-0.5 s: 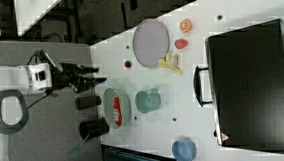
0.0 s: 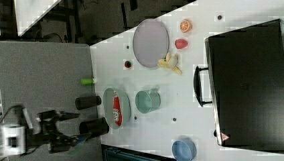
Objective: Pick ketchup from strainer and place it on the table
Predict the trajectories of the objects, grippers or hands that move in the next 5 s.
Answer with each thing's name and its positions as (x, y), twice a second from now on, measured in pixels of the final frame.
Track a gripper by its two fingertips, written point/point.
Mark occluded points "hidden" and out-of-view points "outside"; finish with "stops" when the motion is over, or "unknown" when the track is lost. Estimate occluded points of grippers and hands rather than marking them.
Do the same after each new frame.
red ketchup bottle: (117, 110) (117, 110) (117, 110) (117, 110) (117, 110) (117, 110) (116, 111) (117, 110) (128, 101) (140, 91) (152, 82)
black robot gripper: (80, 115)/(86, 139) (83, 115)/(89, 129) (87, 114)/(91, 120) (96, 114)/(101, 116) (108, 113)/(113, 114) (116, 113)/(121, 114) (115, 114)/(120, 116) (116, 115)/(121, 116) (128, 106)/(133, 108) (140, 97)/(146, 100) (152, 90)/(158, 92)

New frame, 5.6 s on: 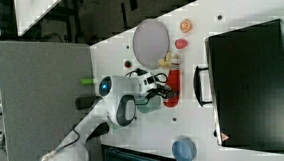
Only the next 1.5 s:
black robot gripper: (173, 92)/(179, 94) (171, 93)/(178, 96) (143, 85)/(152, 91) (104, 73)/(118, 84)

